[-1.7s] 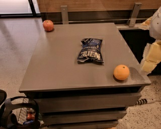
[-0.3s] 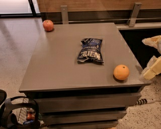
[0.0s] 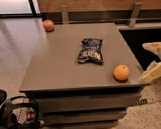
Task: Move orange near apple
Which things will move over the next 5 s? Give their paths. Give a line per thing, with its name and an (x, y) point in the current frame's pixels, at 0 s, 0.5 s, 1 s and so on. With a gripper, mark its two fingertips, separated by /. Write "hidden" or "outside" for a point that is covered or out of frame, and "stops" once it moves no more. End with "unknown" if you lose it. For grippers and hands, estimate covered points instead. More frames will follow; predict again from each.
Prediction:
orange: (122, 72) (122, 72) (122, 72) (122, 72) (122, 72) (121, 72) (121, 72) (121, 68) (122, 57) (123, 46) (120, 32)
robot gripper: (143, 45)/(138, 81) (140, 49)/(133, 83) (136, 53)/(127, 85) (131, 56)/(121, 87) (126, 59)/(115, 86) (120, 63)/(114, 78) (118, 64)/(113, 76) (118, 61)/(113, 73) (119, 50)/(114, 61) (120, 40)/(115, 50) (117, 27)/(112, 36)

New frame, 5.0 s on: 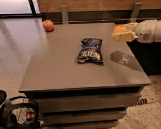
orange: (120, 32) (111, 21) (106, 18) (100, 19) (90, 20) (82, 21) (75, 23) (70, 26) (67, 27) (64, 28) (62, 28)
robot gripper: (117, 27)/(112, 36) (109, 17)/(104, 24) (104, 14)/(99, 20) (98, 15)/(93, 21) (88, 17)/(84, 22) (80, 18)/(76, 23) (73, 20)/(69, 25) (68, 23)/(64, 28) (65, 24)/(61, 29) (62, 25)/(58, 29) (60, 25)/(56, 30)

